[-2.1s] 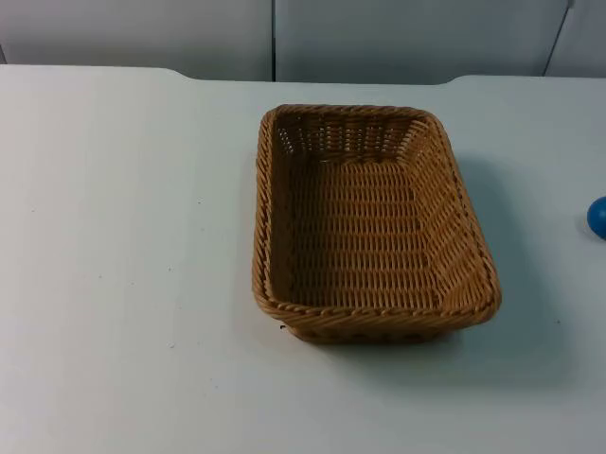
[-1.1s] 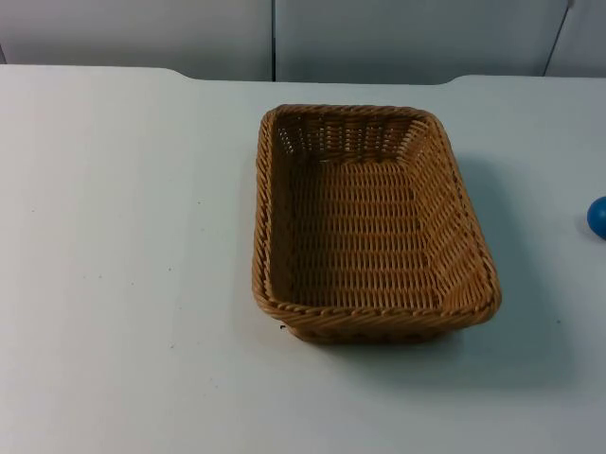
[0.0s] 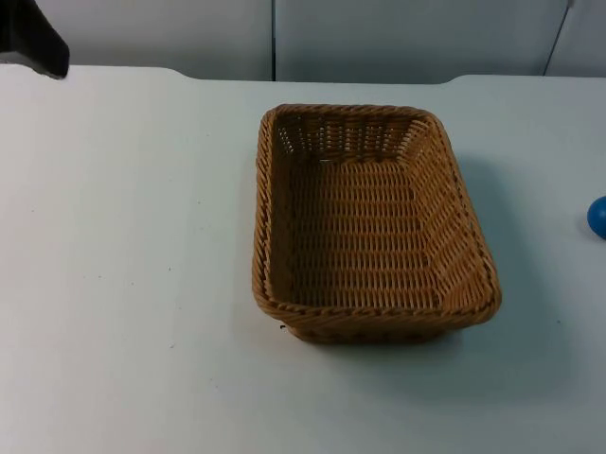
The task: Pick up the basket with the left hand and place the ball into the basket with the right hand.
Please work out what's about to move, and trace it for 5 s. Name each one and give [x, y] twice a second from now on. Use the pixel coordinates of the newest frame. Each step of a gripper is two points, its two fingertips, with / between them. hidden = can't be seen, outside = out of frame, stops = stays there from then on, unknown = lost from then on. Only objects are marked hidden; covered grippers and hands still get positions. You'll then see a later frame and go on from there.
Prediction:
brown wicker basket: [367, 227] [367, 227] [367, 227] [367, 227] [367, 227] [366, 233] [357, 185] [321, 168] [283, 187] stops
left gripper: [64, 74]/[0, 106] [177, 106]/[79, 134] [280, 145]/[193, 168] [307, 208]/[239, 223] [297, 236]/[268, 238] [294, 234]/[270, 233] [278, 191]/[254, 191] [237, 175]/[211, 173] [198, 193]/[169, 192] stops

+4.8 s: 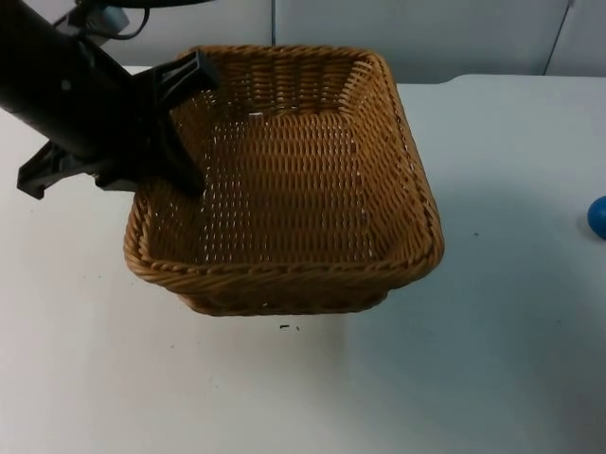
right gripper: outside outside outside [571, 221]/[604, 227] [570, 222]/[604, 227] [576, 222]/[604, 223] [580, 215]/[604, 215] outside outside outside outside

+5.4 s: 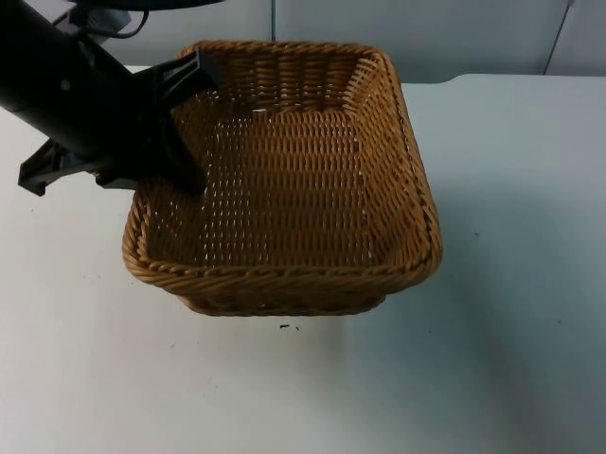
brown wicker basket: [282, 183] [282, 183] [282, 183] [282, 183] [282, 183] [278, 188] [274, 195] [269, 202] [266, 215] [264, 230] [262, 245]
blue ball: hidden hidden [302, 136] [302, 136] [301, 135] [308, 146] [316, 159] [324, 172] [324, 186] [322, 201] [320, 215]
left gripper: [199, 191]/[169, 189] [199, 191]/[169, 189] [199, 191]/[169, 189] [199, 191]/[169, 189] [199, 191]/[169, 189] [197, 197]/[167, 195] [194, 205]/[165, 203] [191, 212]/[163, 210] [190, 225]/[163, 223] [189, 240]/[163, 238] [188, 254]/[163, 252]
right gripper: outside outside [266, 140]/[322, 132] [266, 140]/[322, 132] [265, 139]/[322, 132] [277, 109]/[330, 102] [292, 71]/[341, 64] [307, 33]/[351, 27] [316, 26]/[350, 25] [324, 26]/[346, 31] [332, 26]/[343, 38]

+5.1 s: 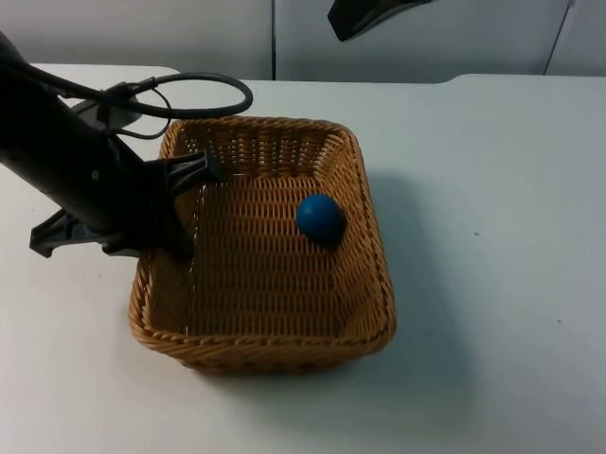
blue ball: [319, 218] [318, 218] [319, 216] [303, 214] [286, 214] [270, 215] [266, 215] [269, 215] stops
left gripper: [187, 257]/[163, 255] [202, 247]/[148, 261] [217, 206]/[148, 232] [208, 114]/[135, 140] outside outside outside outside outside outside outside

